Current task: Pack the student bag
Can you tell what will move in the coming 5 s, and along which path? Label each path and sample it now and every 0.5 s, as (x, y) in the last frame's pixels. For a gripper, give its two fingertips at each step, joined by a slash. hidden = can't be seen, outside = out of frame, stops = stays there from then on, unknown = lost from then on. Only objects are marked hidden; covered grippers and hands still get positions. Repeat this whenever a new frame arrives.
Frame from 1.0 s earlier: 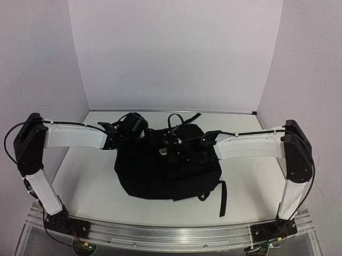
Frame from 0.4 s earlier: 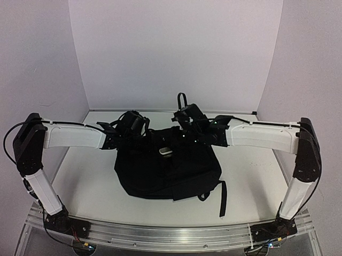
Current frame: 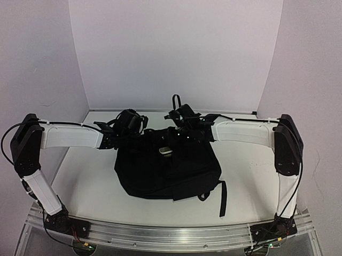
left gripper: (157, 140)/(155, 143) (157, 140)/(155, 143) (157, 140)/(155, 143) (157, 140)/(155, 143) (158, 137)/(155, 142) (160, 134)/(156, 140) (162, 132)/(158, 138) (165, 131)/(163, 134) (163, 132)/(161, 134) (163, 130)/(161, 133) (165, 129)/(162, 133)
right gripper: (166, 135)/(168, 143) (173, 132)/(174, 137) (165, 136)/(167, 138) (164, 137)/(166, 140) (165, 139)/(167, 141) (166, 140)/(167, 143) (167, 141)/(169, 143) (169, 141)/(171, 143) (168, 149)/(169, 151) (172, 162)/(174, 164) (177, 172)/(178, 175)

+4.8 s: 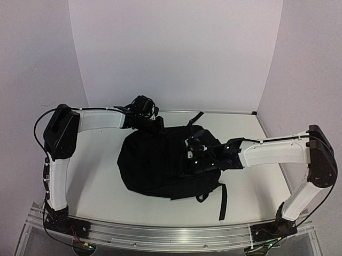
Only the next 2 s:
left gripper: (164, 130)/(162, 132) (166, 129)/(161, 133) (153, 109)/(146, 112) (99, 115)/(99, 120) (73, 125)/(76, 133)
right gripper: (176, 172)/(178, 174) (177, 172)/(179, 177) (172, 134)/(176, 142) (226, 120)/(227, 129) (255, 120)/(253, 134)

